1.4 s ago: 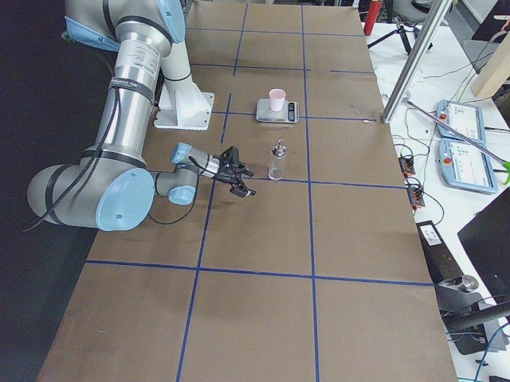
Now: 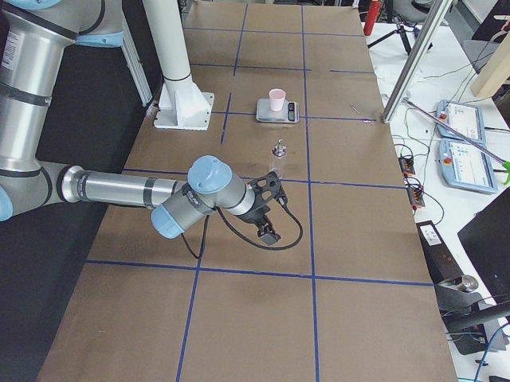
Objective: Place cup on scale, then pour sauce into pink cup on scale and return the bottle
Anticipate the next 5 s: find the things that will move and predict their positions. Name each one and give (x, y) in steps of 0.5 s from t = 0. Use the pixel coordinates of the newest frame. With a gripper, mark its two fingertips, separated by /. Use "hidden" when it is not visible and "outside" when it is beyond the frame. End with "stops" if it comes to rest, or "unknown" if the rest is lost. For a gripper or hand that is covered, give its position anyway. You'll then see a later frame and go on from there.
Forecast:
robot's right gripper: (269, 212)/(278, 238) (266, 241)/(273, 270) (262, 250)/(266, 280) (261, 245)/(264, 274) (251, 252)/(252, 281) (243, 246)/(243, 276) stops

